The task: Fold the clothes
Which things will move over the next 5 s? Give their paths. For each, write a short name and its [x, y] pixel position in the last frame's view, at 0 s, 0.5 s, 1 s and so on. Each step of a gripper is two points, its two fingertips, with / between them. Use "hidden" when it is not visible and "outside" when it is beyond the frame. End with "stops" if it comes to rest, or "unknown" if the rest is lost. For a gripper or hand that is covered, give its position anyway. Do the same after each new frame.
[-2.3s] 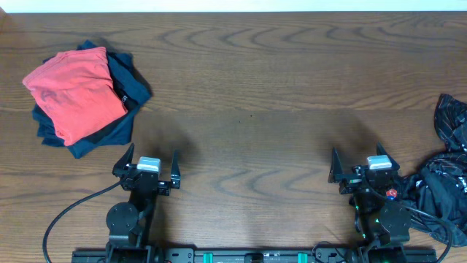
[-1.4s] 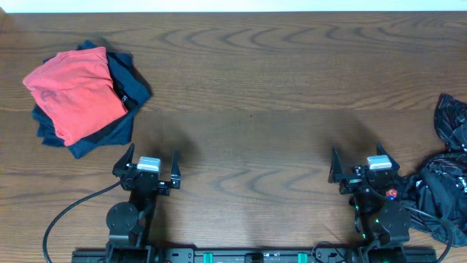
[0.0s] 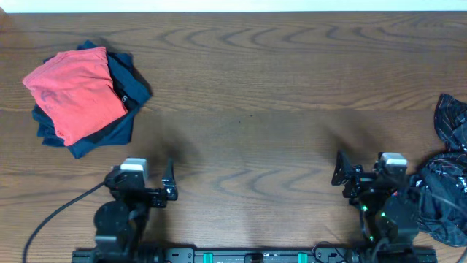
black printed jersey: [442, 183] [442, 183] [441, 182] [436, 177] [411, 161] [387, 151] [382, 149] [382, 149] [372, 141] [362, 133] [362, 133]
robot's left gripper: [132, 158]/[172, 160] [131, 154]/[171, 155] [134, 155]/[173, 155] [134, 155]/[173, 155] [133, 149]/[172, 150] [133, 149]/[172, 149] [133, 149]/[172, 149] [133, 149]/[172, 149] [133, 147]/[172, 147] [133, 145]/[172, 146] [148, 134]/[184, 133]
robot's right gripper: [342, 151]/[378, 154] [342, 146]/[381, 152] [350, 167]/[382, 187] [358, 188]/[368, 196] [330, 135]/[330, 135] [291, 140]/[318, 142] [341, 151]/[370, 163] [355, 158]/[356, 158] [367, 51]/[367, 51] [375, 51]/[404, 71] [376, 109]/[411, 129]

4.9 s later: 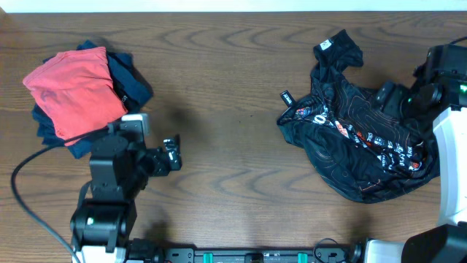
black printed jersey: [362, 133] [362, 133] [362, 133] [362, 133] [359, 131] [355, 129] [316, 120] [299, 118] stops
robot's left gripper: [140, 137]/[178, 135] [204, 125]/[234, 130] [255, 126]/[281, 134] [272, 131]/[298, 138] [292, 131]/[296, 132] [261, 124]/[262, 124] [189, 106]/[193, 105] [186, 133]/[200, 130] [205, 119]/[227, 119] [218, 101]/[245, 104] [237, 110]/[259, 106]
robot's right gripper: [375, 102]/[409, 123] [388, 118]/[424, 139] [388, 122]/[424, 143] [387, 123]/[424, 144] [387, 123]/[424, 144] [387, 125]/[424, 146] [387, 127]/[424, 148] [371, 150]/[406, 170] [366, 159]/[395, 183] [363, 166]/[391, 191] [363, 166]/[391, 190]

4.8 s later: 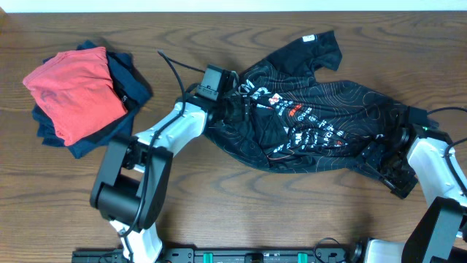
robot's left gripper: [229, 110]/[252, 109] [241, 111]/[261, 103] [246, 113]/[253, 109] [249, 113]/[249, 113] [225, 120]/[226, 120] [231, 100]/[255, 93] [226, 102]/[243, 94] [233, 110]/[250, 102] [236, 114]/[253, 105] [239, 115]/[255, 107] [245, 114]/[247, 113]

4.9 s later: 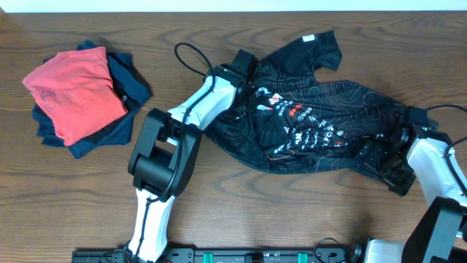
robot's left gripper: [244, 114]/[249, 111] [241, 120]/[242, 119] [212, 133]/[213, 133] [189, 136]/[200, 135] [208, 119]/[235, 110] [212, 124]/[236, 124] [225, 126]/[226, 126] [206, 138]/[207, 138] [187, 158]/[187, 158] [180, 168]/[180, 168] [181, 164]/[182, 164]
robot's right gripper: [360, 164]/[389, 187] [360, 165]/[389, 188] [360, 165]/[389, 188] [360, 165]/[389, 188] [360, 166]/[389, 189] [360, 168]/[389, 190] [360, 168]/[389, 190] [360, 168]/[389, 190] [370, 172]/[398, 197] [388, 161]/[406, 182] [389, 155]/[405, 173]

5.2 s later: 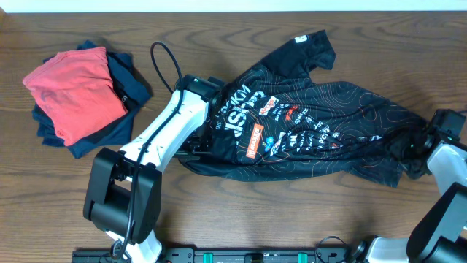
black printed jersey: [296, 122] [295, 121] [292, 124] [291, 130] [292, 130] [293, 130] [298, 127] [304, 125] stops
robot's left gripper: [184, 160]/[184, 160] [184, 160]/[185, 160] [184, 159]/[185, 159] [184, 159]/[185, 159] [185, 159]/[185, 159] [185, 159]/[186, 159] [194, 143]/[195, 143] stops
robot's right gripper: [390, 148]/[405, 165] [391, 143]/[391, 143] [404, 146]/[405, 146] [396, 163]/[417, 179] [397, 149]/[417, 165] [384, 158]/[399, 170] [413, 108]/[424, 119] [414, 113]/[434, 132] [388, 155]/[410, 175] [393, 156]/[411, 177] [399, 145]/[416, 166]

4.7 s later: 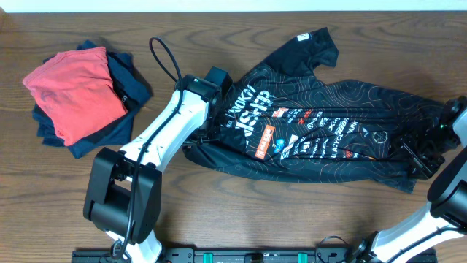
robot's right gripper: [392, 155]/[410, 176] [398, 152]/[415, 172] [398, 156]/[413, 174] [405, 163]/[405, 163] [417, 162]/[420, 165] [414, 173]/[418, 177] [405, 182]/[415, 192] [406, 180]/[417, 194] [412, 186]/[412, 186] [405, 185]/[414, 197] [405, 185]/[415, 199]

